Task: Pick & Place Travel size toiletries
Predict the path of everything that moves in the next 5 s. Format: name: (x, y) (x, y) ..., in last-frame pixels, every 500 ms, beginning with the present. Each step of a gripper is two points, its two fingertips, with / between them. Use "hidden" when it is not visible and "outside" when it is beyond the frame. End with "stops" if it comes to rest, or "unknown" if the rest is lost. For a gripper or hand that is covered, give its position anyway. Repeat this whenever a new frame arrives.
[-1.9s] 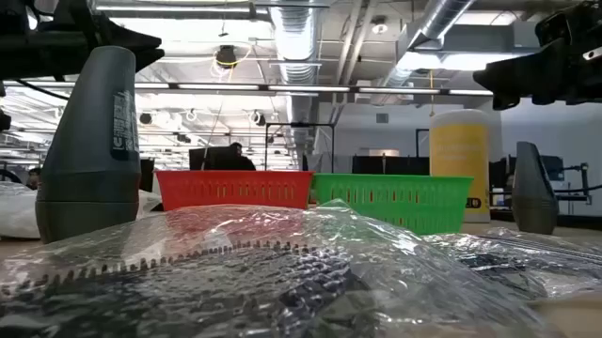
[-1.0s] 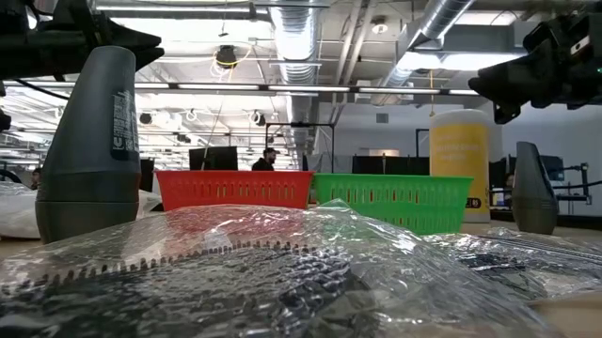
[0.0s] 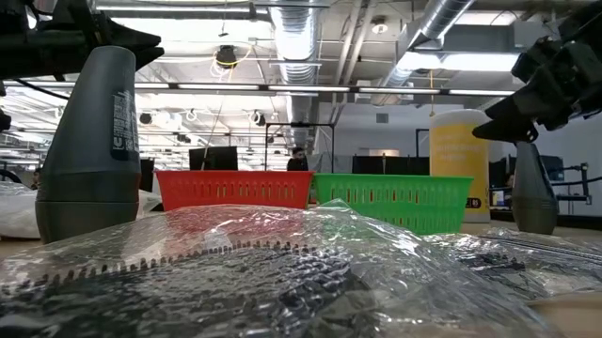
dark gray toiletry bottle: (534, 191) (534, 191) (534, 191) (534, 191) (547, 191) (569, 213) (574, 218) stops
robot's right gripper: (483, 117)/(472, 135) (497, 125)/(480, 143) (499, 160)/(485, 174) (503, 181)/(491, 193) (499, 188)/(492, 194) (496, 187)/(495, 187) (489, 151)/(483, 158) (534, 164)/(526, 169) (580, 178)/(565, 182) outside/(575, 184) outside/(579, 189)

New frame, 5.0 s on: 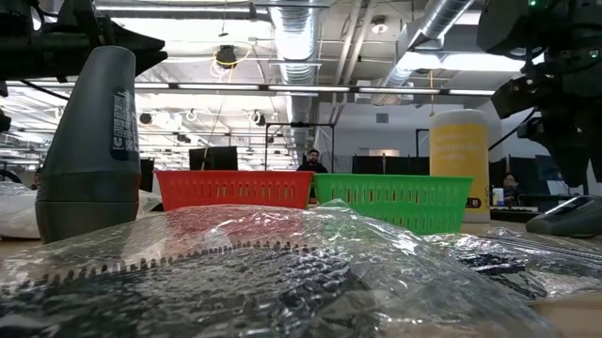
dark gray toiletry bottle: (574, 218) (570, 217) (566, 217) (556, 206) (518, 149) (472, 108) (432, 108) (401, 131) (370, 153) (357, 181) hidden
red plastic basket: (234, 199) (234, 199) (234, 199) (234, 199) (234, 199) (234, 199) (234, 199) (234, 199) (234, 199) (228, 199) (213, 199)
robot's left gripper: (168, 56)/(167, 48) (168, 56)/(167, 47) (168, 56)/(167, 48) (169, 57)/(168, 49) (169, 57)/(168, 49) (168, 55)/(167, 46) (169, 54)/(168, 46) (171, 46)/(169, 37) stops
robot's right gripper: outside/(579, 189) outside/(595, 214) outside outside/(585, 231) (561, 177)/(542, 179) (490, 132)/(478, 138) (440, 128)/(430, 136) (408, 158)/(401, 163) (393, 190)/(385, 191) (387, 187)/(379, 189) (384, 188)/(379, 189)

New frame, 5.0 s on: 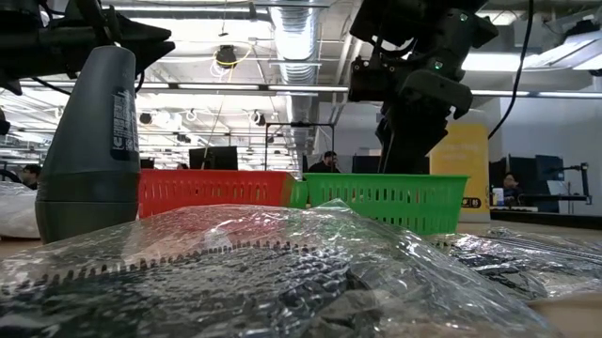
slim plastic-wrapped toiletry: (544, 239) (544, 239) (544, 239) (544, 239) (544, 239) (542, 230) (539, 218) (536, 206) (469, 137) (401, 69) (361, 34)
robot's left gripper: (176, 46)/(174, 37) (176, 46)/(174, 37) (176, 46)/(174, 37) (176, 46)/(174, 37) (176, 46)/(174, 37) (177, 50)/(176, 41) (177, 48)/(176, 40) (177, 47)/(175, 39) (182, 33)/(178, 24) (230, 28)/(228, 19) (276, 29)/(274, 21)
robot's right gripper: (384, 188)/(379, 189) (393, 135)/(385, 141) (477, 112)/(452, 125) (541, 151)/(507, 163) (550, 180)/(517, 190) (556, 265)/(521, 263) (535, 266)/(526, 264) (517, 208)/(508, 209) (429, 92)/(425, 96) (374, 45)/(373, 49) (341, 30)/(341, 33)

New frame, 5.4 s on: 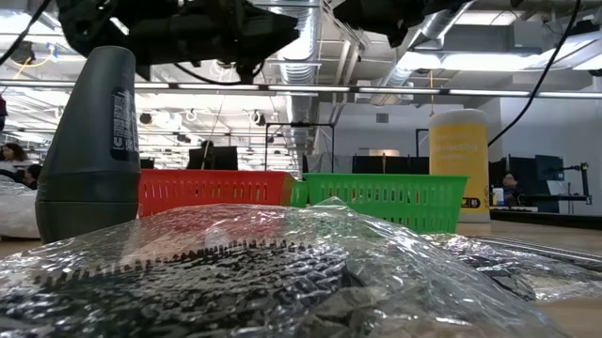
slim plastic-wrapped toiletry: (343, 25) (340, 23) (339, 23) (339, 25) (339, 26) (339, 26) (338, 27) (302, 59) (267, 90) (267, 122) (266, 154)
robot's left gripper: (301, 33)/(300, 25) (322, 13)/(321, 5) (327, 10)/(327, 2) (326, 3)/outside (341, 11)/(342, 1) (343, 6)/(343, 1) (344, 8)/(344, 4) (339, 35)/(339, 31) (278, 80)/(280, 78) (263, 120)/(264, 119) (269, 146)/(270, 145)
robot's right gripper: (333, 17)/(333, 20) (330, 15)/(330, 18) (329, 16)/(329, 19) (328, 14)/(329, 17) (329, 19)/(330, 22) (330, 20)/(330, 23) (330, 20)/(330, 25) (336, 43)/(338, 50) (342, 56)/(344, 62) stops

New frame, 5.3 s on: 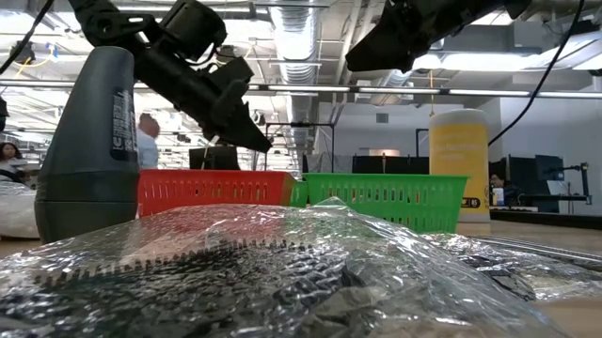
black hairbrush in clear bag: (249, 281) (249, 281) (249, 281) (249, 281) (249, 281) (249, 281) (248, 281) (245, 281) (245, 281) (237, 280) (220, 279)
black item in clear bag: (495, 269) (495, 269) (495, 269) (495, 269) (495, 269) (495, 269) (495, 269) (495, 269) (494, 269) (486, 271) (471, 274)
robot's left gripper: (268, 150)/(269, 150) (267, 152)/(270, 150) (266, 152)/(270, 151) (275, 143)/(276, 137) (279, 136)/(280, 130) (281, 133)/(282, 126) stops
robot's right gripper: (345, 61)/(346, 68) (345, 62)/(347, 68) (347, 65)/(348, 71) (358, 69)/(358, 77) (428, 98)/(418, 113) (511, 174)/(495, 192) (583, 231)/(549, 249) (579, 203)/(546, 217) (578, 235)/(555, 239) (564, 299)/(547, 292) (574, 305)/(571, 302)

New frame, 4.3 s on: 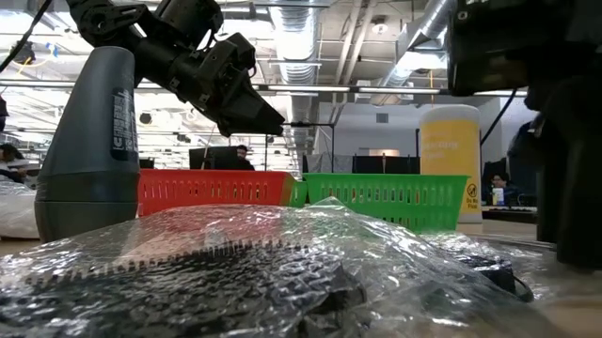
slim dark packaged toiletry: (550, 252) (544, 255) (540, 224) (504, 138) (437, 71) (367, 51) (336, 48) (314, 43) (309, 38) stops
black hairbrush in clear bag: (245, 281) (227, 280) (216, 279) stops
black item in clear bag: (492, 269) (477, 273) (468, 275) stops
robot's left gripper: (282, 132)/(283, 125) (282, 132)/(283, 125) (282, 132)/(283, 125) (282, 132)/(283, 124) (292, 109)/(292, 99) (301, 75)/(298, 64) (303, 60)/(299, 48) (303, 45)/(298, 31) (305, 35)/(300, 21) (305, 32)/(300, 19) (307, 22)/(302, 9)
robot's right gripper: (577, 277)/(556, 273) (566, 303)/(562, 300) (571, 267)/(570, 266) (508, 147)/(508, 147) (433, 75)/(433, 75) (363, 55)/(363, 55) (331, 51)/(331, 52) (313, 48)/(313, 48) (306, 47)/(306, 47) stops

